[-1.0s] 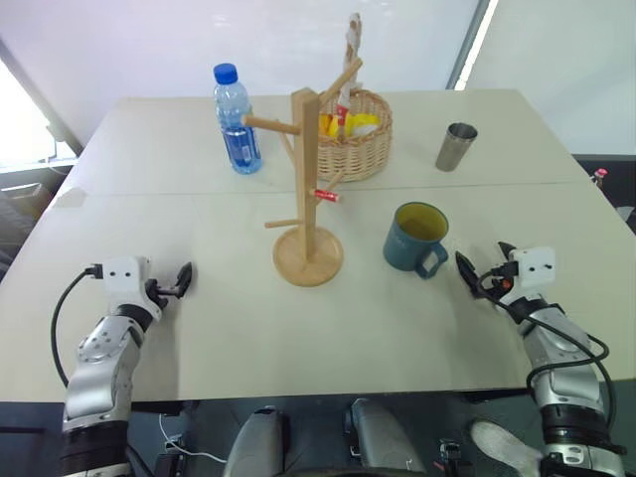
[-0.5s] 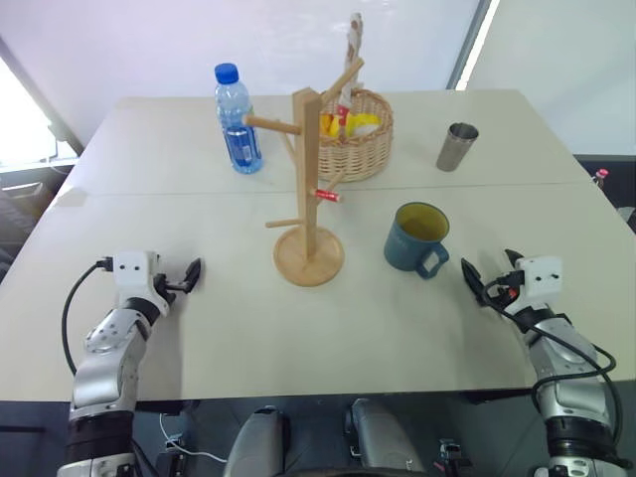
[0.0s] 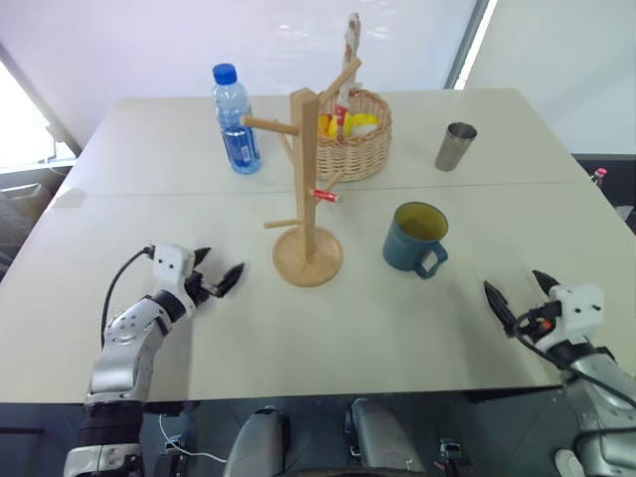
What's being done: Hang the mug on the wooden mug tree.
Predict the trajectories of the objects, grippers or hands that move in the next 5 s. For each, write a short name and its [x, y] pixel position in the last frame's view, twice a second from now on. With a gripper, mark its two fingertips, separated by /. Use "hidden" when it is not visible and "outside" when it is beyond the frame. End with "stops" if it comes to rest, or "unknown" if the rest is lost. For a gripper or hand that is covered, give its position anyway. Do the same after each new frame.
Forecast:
teal mug with yellow interior: [416, 240] [416, 240] [416, 240] [418, 236] [429, 237] [429, 237] [411, 255] [377, 269] [334, 243] [325, 236] [316, 229]
left gripper: [211, 247]/[244, 263] [256, 265]/[281, 294] [294, 279]/[313, 319] [312, 284]/[330, 329] [317, 286]/[335, 332] [317, 282]/[336, 327] [305, 277]/[325, 320] [284, 268]/[305, 308] [258, 241]/[280, 278] [259, 237]/[281, 278] [252, 222]/[276, 262]
right gripper: [484, 280]/[533, 270] [423, 295]/[464, 274] [406, 279]/[418, 273] [426, 264]/[432, 262] [449, 260]/[458, 257] [446, 257]/[479, 251] [431, 252]/[449, 246] [403, 244]/[408, 237] [356, 206]/[360, 199] [344, 197]/[348, 189] [336, 194]/[339, 187]

